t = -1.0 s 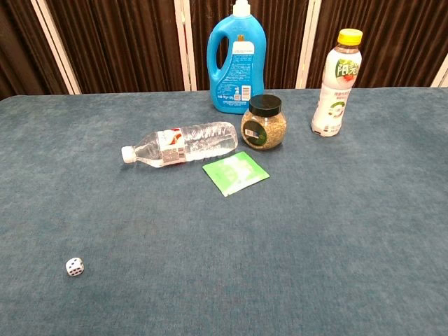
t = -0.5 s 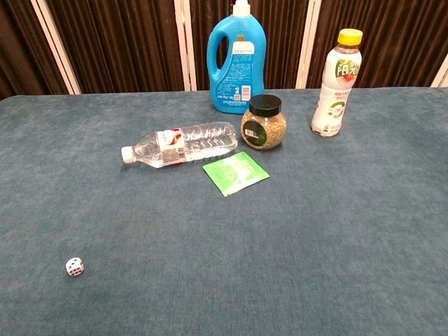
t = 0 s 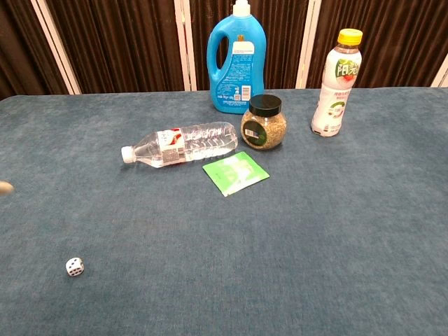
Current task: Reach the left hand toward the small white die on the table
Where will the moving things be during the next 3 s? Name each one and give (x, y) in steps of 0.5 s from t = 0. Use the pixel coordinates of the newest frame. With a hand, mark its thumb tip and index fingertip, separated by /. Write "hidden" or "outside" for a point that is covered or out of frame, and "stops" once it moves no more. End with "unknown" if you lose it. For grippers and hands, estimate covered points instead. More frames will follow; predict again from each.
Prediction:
small white die: (75, 267) (75, 267) (75, 267) (75, 267) (73, 268) (67, 272) (61, 275)
left robot hand: (0, 242)/(11, 188) (0, 290)/(62, 241) (8, 300)/(78, 253) (4, 309)/(78, 259) (0, 316)/(78, 262) outside outside

